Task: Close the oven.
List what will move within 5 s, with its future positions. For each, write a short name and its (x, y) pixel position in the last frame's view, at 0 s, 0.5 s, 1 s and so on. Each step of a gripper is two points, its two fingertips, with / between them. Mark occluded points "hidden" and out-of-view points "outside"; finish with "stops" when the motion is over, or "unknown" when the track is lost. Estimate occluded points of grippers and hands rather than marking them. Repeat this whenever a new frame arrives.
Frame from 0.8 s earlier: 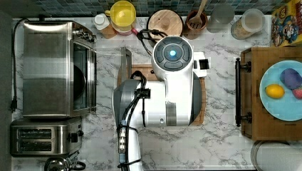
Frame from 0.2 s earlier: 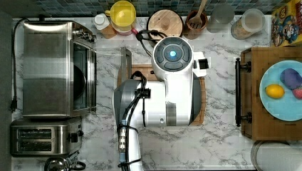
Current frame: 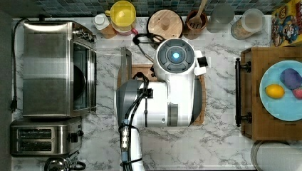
glass toaster oven door: (111, 81) (111, 81) (111, 81) (111, 81) (111, 81) (111, 81) (111, 81) (111, 81) (110, 80) (108, 80) (105, 79)
gripper: (171, 80)/(167, 77) (158, 87)/(154, 86) (153, 91)/(149, 91) (155, 89)/(152, 89) (150, 86)/(147, 86) (137, 85)/(134, 85) (134, 83)/(131, 83) (133, 83)/(130, 82) (132, 82)/(129, 81) (126, 80)/(123, 80) (122, 77)/(119, 78)

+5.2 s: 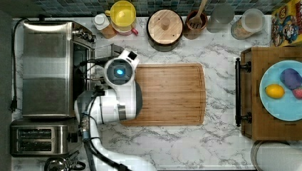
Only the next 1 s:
glass toaster oven door: (99, 79) (84, 79) (81, 79)
gripper: (119, 77)/(115, 77) (84, 72)/(79, 73) (71, 75)/(67, 77)

